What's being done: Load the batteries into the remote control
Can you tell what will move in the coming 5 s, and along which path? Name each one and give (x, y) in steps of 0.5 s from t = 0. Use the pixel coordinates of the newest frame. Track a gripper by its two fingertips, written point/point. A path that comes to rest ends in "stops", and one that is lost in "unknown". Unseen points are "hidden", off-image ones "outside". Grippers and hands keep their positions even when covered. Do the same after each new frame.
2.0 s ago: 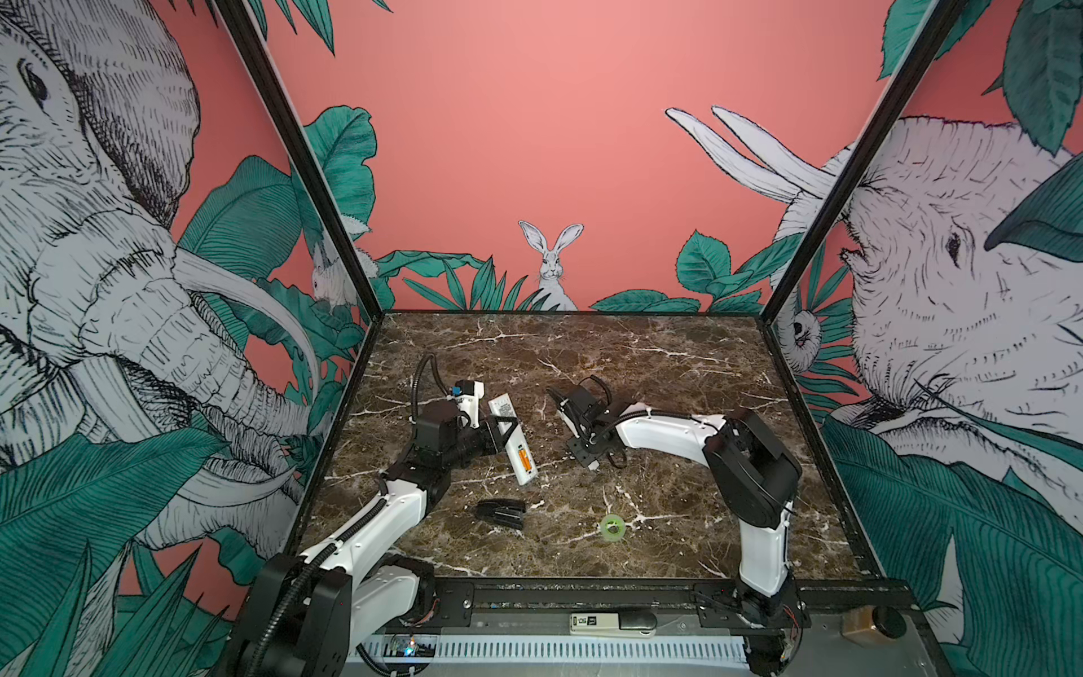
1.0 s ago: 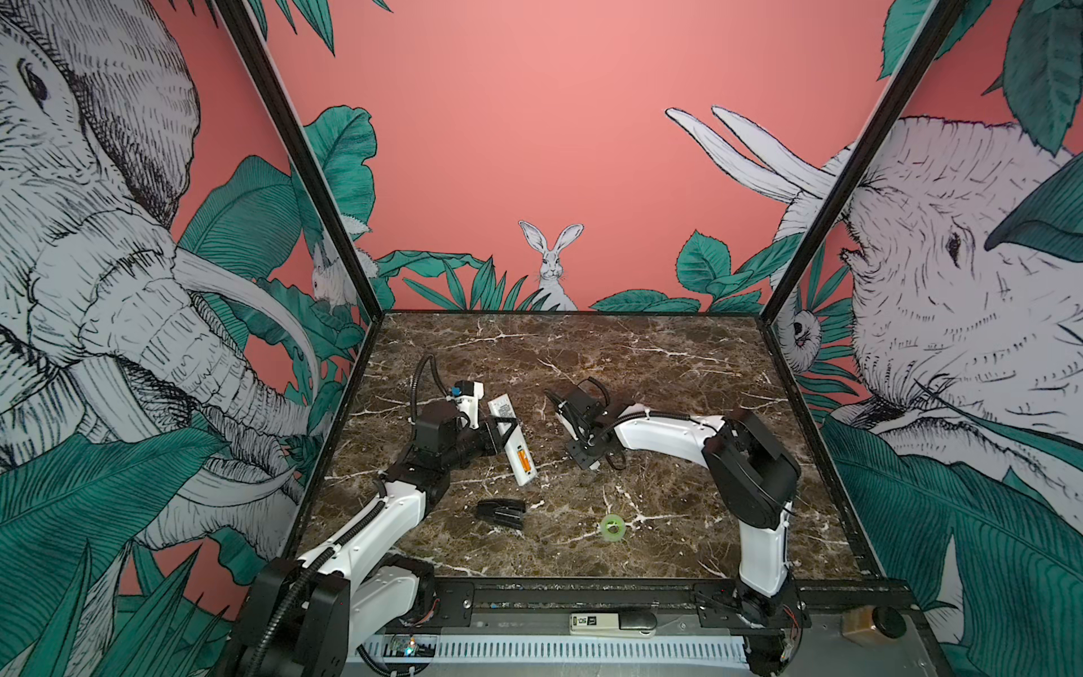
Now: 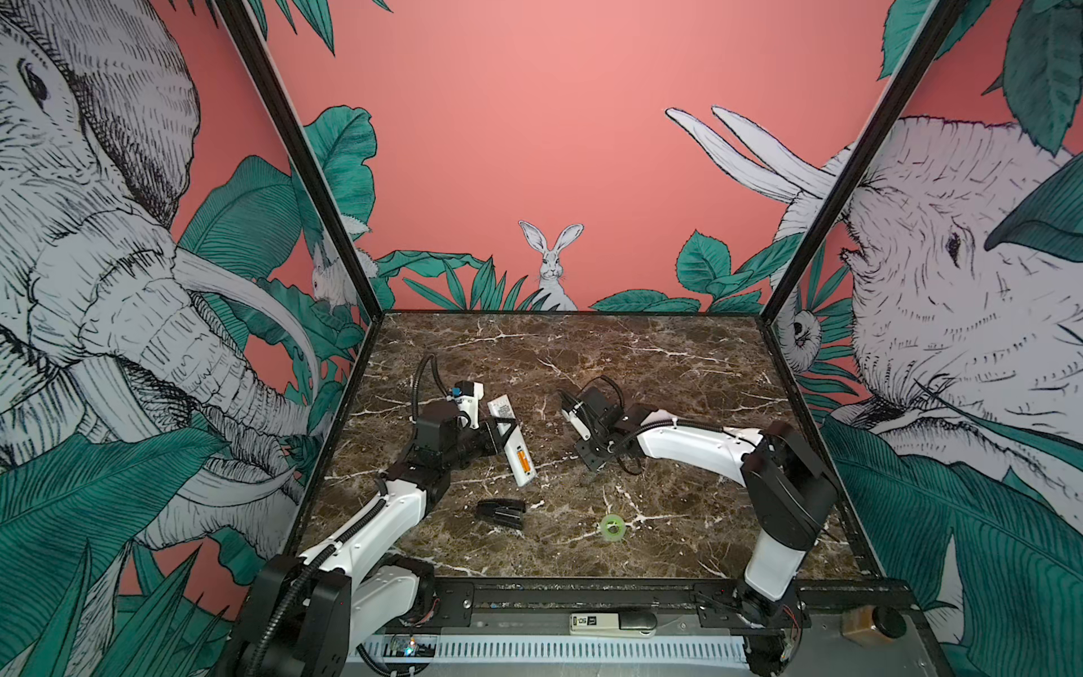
white battery cover: (592, 464) (582, 459) (571, 454) (560, 449) (548, 445) (538, 444) (533, 445) stops
right gripper: (589, 469)/(599, 460) (577, 459)/(587, 458) (565, 449)/(574, 455) (553, 438)/(562, 452) (542, 435)/(551, 448) (534, 437)/(542, 446) (529, 437)/(538, 445) stops

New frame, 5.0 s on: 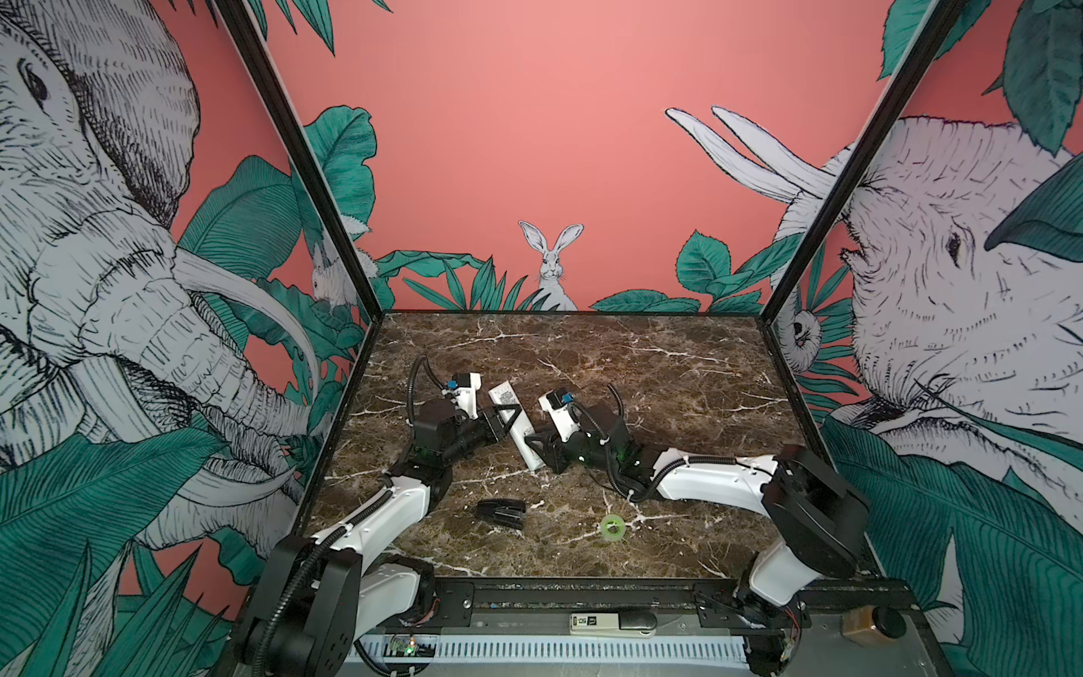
right gripper: (525, 438)/(533, 445) (523, 440)/(531, 447) (531, 450)/(540, 457) (555, 463)/(565, 468) (557, 462)/(567, 467) (544, 460)/(554, 467) stops

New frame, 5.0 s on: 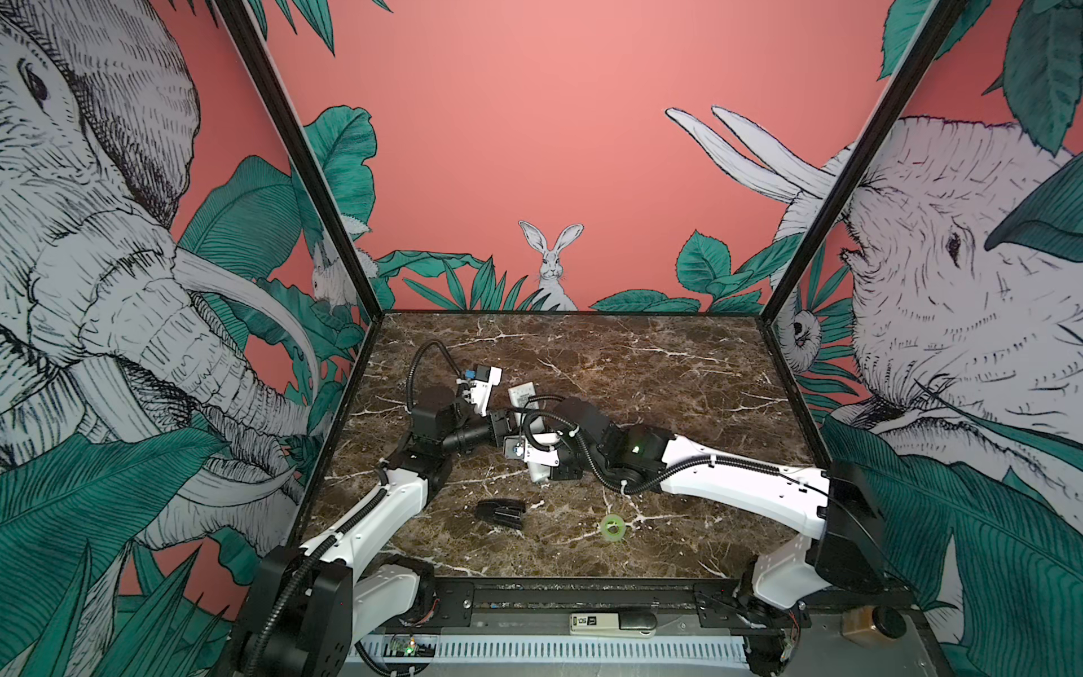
white remote control: (531, 432) (530, 430) (530, 430) (531, 432) (528, 430) (523, 423) (523, 422) (526, 420) (569, 383) (562, 369) (557, 379)
white battery cover: hidden hidden hidden (538, 459) (535, 455) (533, 449) (534, 446) (538, 443) (575, 410) hidden hidden
left gripper: (538, 411)/(533, 421) (536, 410)/(531, 420) (536, 410)/(531, 420) (538, 411)/(533, 421) (533, 410)/(528, 420) (528, 403)/(523, 413) (527, 401)/(522, 412) (528, 399)/(523, 411) (543, 398)/(533, 415) (552, 401)/(550, 420) (557, 396)/(553, 408)
right gripper: (536, 462)/(548, 469) (535, 460)/(547, 469) (538, 460)/(548, 469) (550, 460)/(560, 469) (533, 442)/(543, 454) (520, 447)/(536, 462) (521, 445)/(534, 458) (525, 443)/(536, 454) (563, 410)/(570, 421) (555, 401)/(560, 411) (550, 411)/(555, 420)

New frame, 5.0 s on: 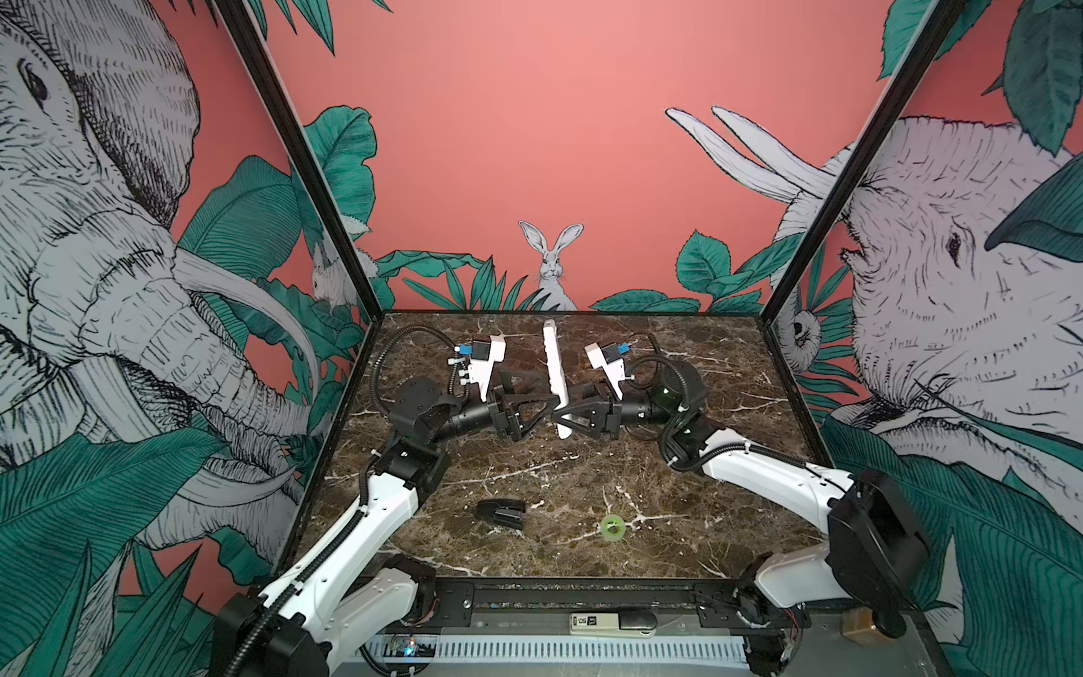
white remote control: (557, 379) (551, 386) (550, 388) (550, 388) (543, 383) (525, 391) (501, 407) (500, 420) (503, 430) stops
left gripper: (557, 396)/(553, 408) (560, 392)/(556, 402) (558, 391)/(555, 401) (558, 391)/(555, 401) (554, 384)/(550, 394) (537, 391)/(527, 397) (513, 407)/(491, 407) (513, 420)/(490, 420) (515, 430)/(491, 430) stops
right gripper: (550, 411)/(555, 420) (548, 420)/(553, 429) (547, 422)/(552, 430) (547, 423)/(552, 432) (555, 427)/(554, 438) (569, 428)/(572, 443) (586, 427)/(601, 448) (591, 430)/(607, 453) (595, 434)/(610, 456) (600, 438)/(614, 460) (604, 434)/(617, 456)

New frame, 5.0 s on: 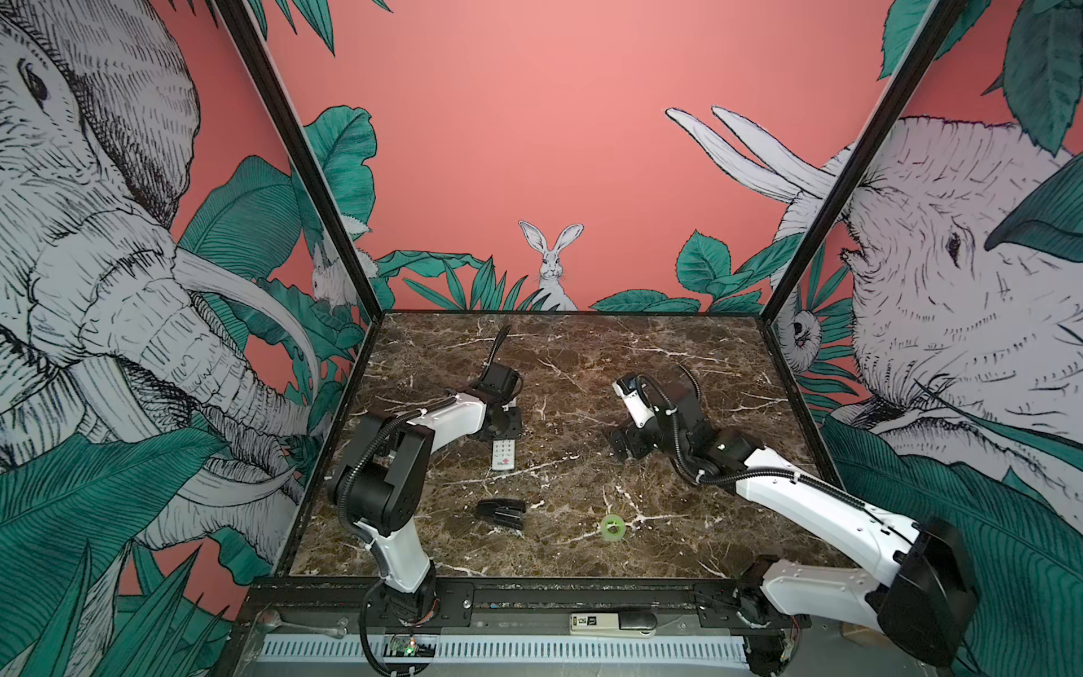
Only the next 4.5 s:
left gripper: (516, 433)/(492, 433) (518, 433)/(492, 433) (521, 433)/(491, 433) (503, 416)/(496, 438) (473, 424)/(454, 429) (429, 428)/(406, 431) (427, 418)/(403, 421) (455, 404)/(438, 409) (468, 405)/(453, 410) (469, 408)/(454, 411)
right gripper: (604, 433)/(618, 455) (614, 433)/(626, 455) (619, 432)/(633, 455) (660, 435)/(665, 457) (684, 435)/(686, 457) (680, 438)/(687, 457) (683, 426)/(689, 445) (691, 418)/(696, 436) (698, 412)/(703, 432) (701, 413)/(706, 432)

